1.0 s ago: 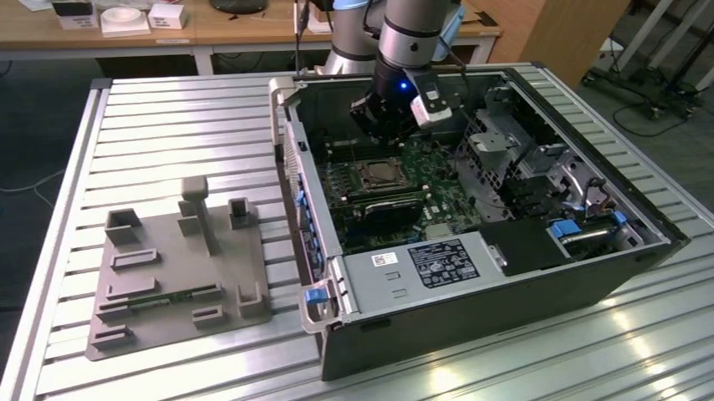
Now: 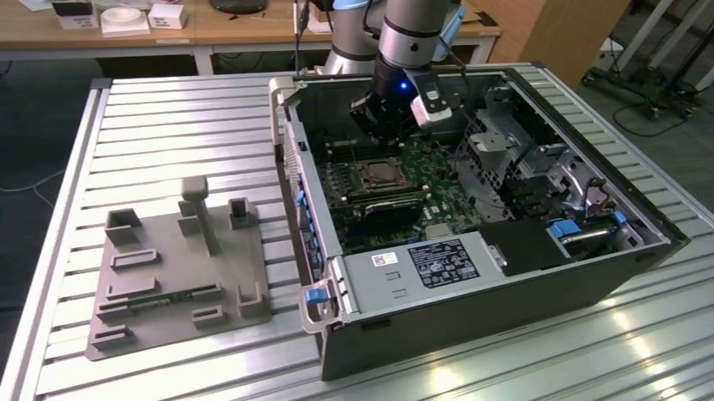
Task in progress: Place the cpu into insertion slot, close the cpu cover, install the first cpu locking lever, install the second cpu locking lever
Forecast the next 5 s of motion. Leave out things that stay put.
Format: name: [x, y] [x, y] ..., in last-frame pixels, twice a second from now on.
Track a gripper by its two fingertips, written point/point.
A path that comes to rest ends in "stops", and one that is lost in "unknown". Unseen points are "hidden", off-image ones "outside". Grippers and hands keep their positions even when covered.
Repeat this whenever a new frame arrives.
gripper: [380, 156]/[380, 156] [374, 157]/[374, 157] [370, 158]/[369, 158] [368, 159]/[367, 159] [367, 159]/[367, 159] [368, 157]/[367, 157] [368, 153]/[368, 153] [367, 153]/[367, 153] [360, 154]/[360, 154] [354, 155]/[354, 155] [351, 155]/[351, 155]

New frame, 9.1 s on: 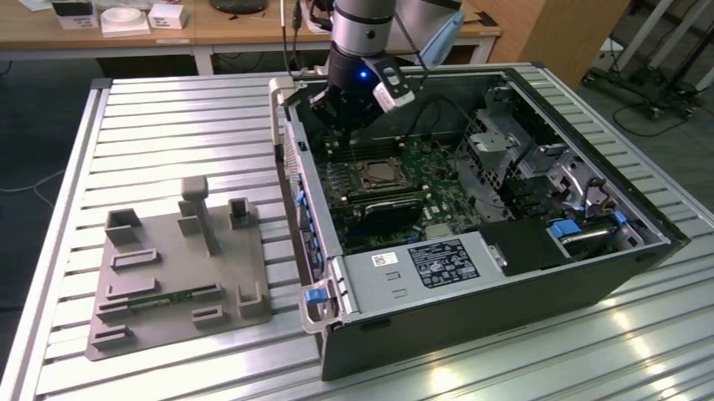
metal cpu locking lever: [354, 153] [355, 152] [357, 151] [358, 151] [373, 150] stops
gripper: [345, 148]/[344, 148] [344, 147]/[344, 147] [346, 146]/[346, 146] [355, 145]/[354, 145] [359, 144]/[359, 144] stops

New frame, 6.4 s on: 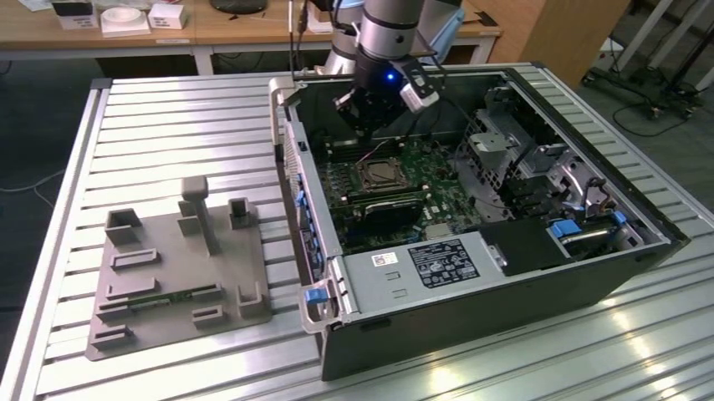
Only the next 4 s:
gripper: [365, 147]/[364, 147] [368, 146]/[368, 147] [370, 146]/[370, 146] [372, 146]/[371, 146] [374, 146]/[374, 146] [376, 147]/[375, 147] [377, 147]/[377, 147] stops

